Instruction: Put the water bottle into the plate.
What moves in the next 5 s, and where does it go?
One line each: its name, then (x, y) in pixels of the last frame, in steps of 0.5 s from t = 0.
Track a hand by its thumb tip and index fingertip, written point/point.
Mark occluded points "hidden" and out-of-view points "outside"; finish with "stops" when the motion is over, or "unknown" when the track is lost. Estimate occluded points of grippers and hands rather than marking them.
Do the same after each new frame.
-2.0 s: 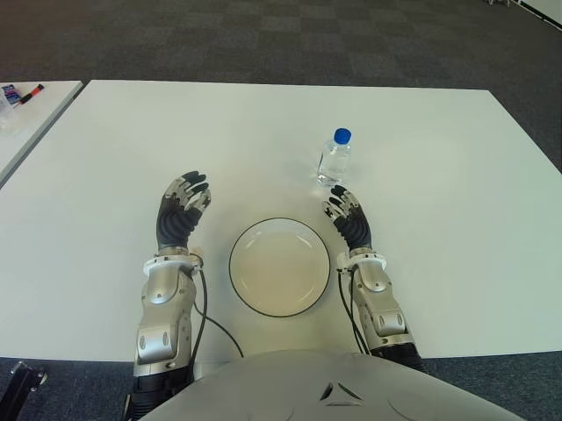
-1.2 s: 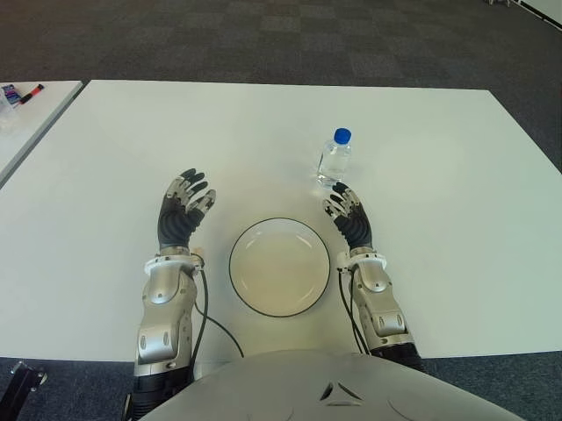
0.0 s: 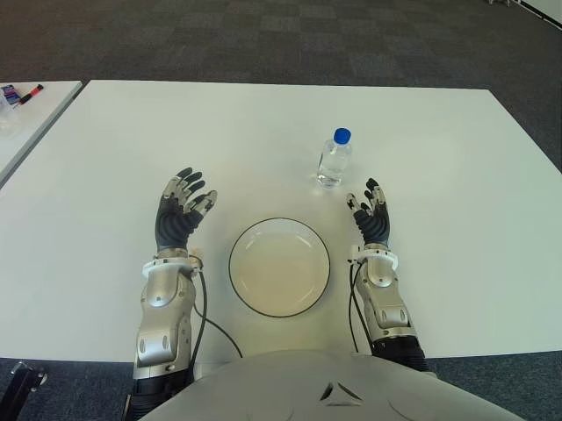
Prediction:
right robot hand: (350, 195)/(370, 179) (354, 192)/(374, 178) (358, 187)/(378, 174) (355, 186)/(374, 173) (348, 186)/(365, 171) (341, 187)/(355, 173) (340, 187)/(354, 173) (339, 187)/(353, 173) (339, 186)/(353, 172) stops

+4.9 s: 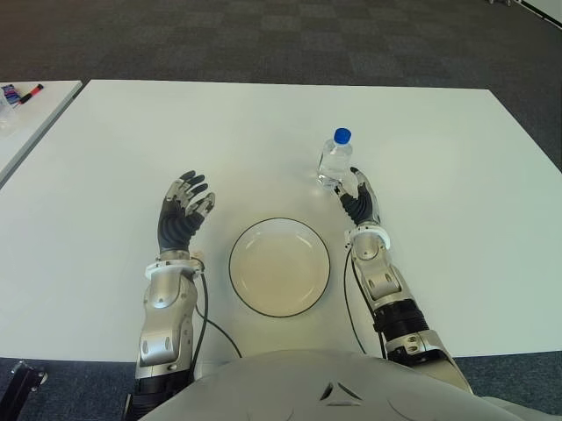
right robot hand: (337, 184)/(351, 168) (334, 185)/(349, 168) (333, 183)/(347, 167) (332, 185)/(346, 168) (331, 185)/(345, 168) (331, 184)/(346, 167) (329, 185)/(345, 166) (325, 189)/(341, 167) stops

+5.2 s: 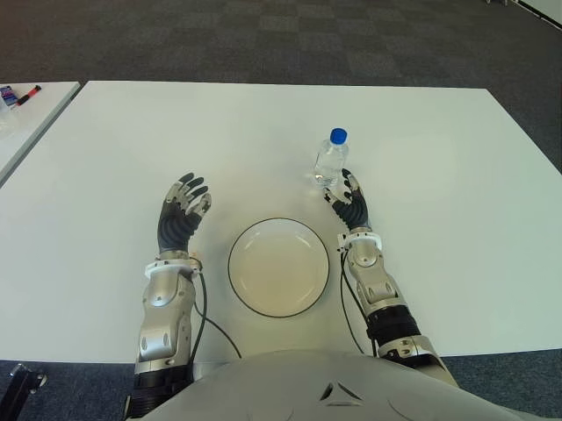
right robot hand: (326, 190)/(343, 170) (338, 183)/(355, 168) (342, 181)/(358, 168) (342, 181)/(359, 168) (344, 178)/(361, 165) (343, 175)/(359, 161) (342, 171)/(357, 157) (341, 166)/(358, 151) (340, 164)/(357, 150) (337, 163)/(353, 149) (336, 162)/(352, 148)

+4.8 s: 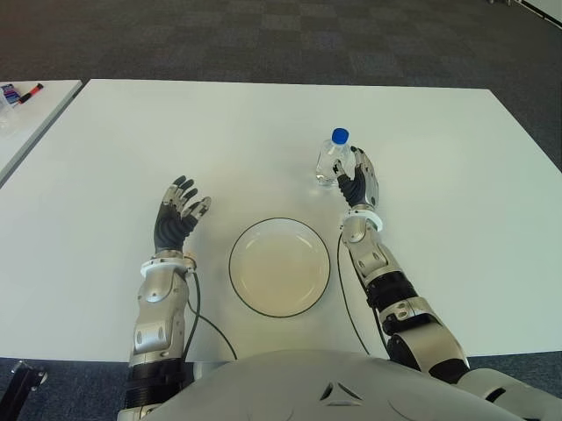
right robot hand: (336, 161)/(352, 147) (336, 162)/(352, 148) (335, 163)/(352, 149) (334, 163)/(352, 149) (333, 162)/(350, 147) (332, 160)/(349, 143) (330, 161)/(349, 140) (328, 162)/(349, 137) (327, 158)/(350, 131) (326, 152)/(352, 124) (326, 146)/(353, 117)

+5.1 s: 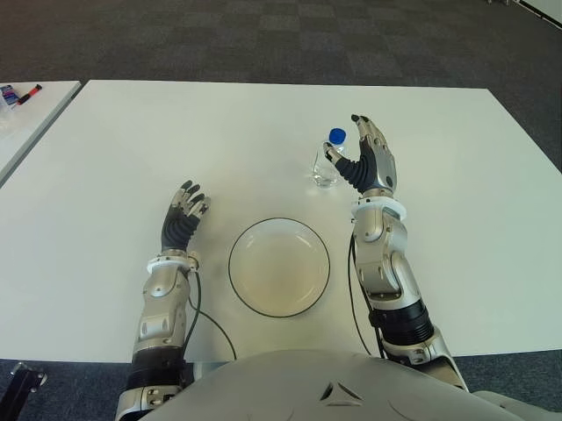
right robot hand: (326, 145)/(353, 116) (319, 137)/(347, 105) (312, 129)/(341, 94) (306, 121)/(335, 83) (303, 119)/(332, 80) (300, 117)/(329, 76) (300, 119)/(325, 81) (298, 125)/(320, 89) (298, 129)/(319, 93) (299, 132)/(320, 98) (299, 134)/(320, 100)

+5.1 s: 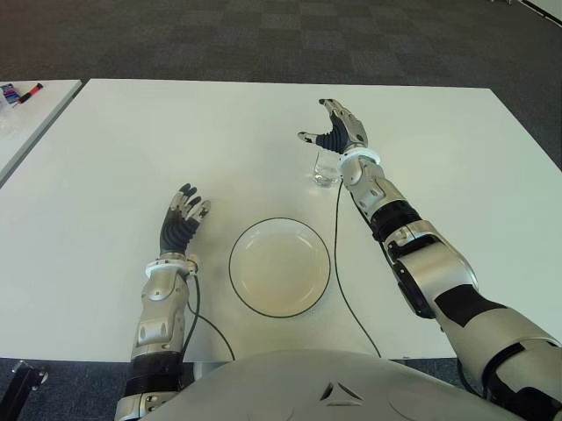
right robot hand: (299, 134)/(320, 101) (297, 135)/(318, 102) (296, 137)/(317, 103) (296, 137)/(316, 103) (296, 137)/(316, 103) (295, 137)/(315, 102) (292, 136)/(311, 101) (289, 136)/(307, 105) (289, 136)/(306, 113) stops

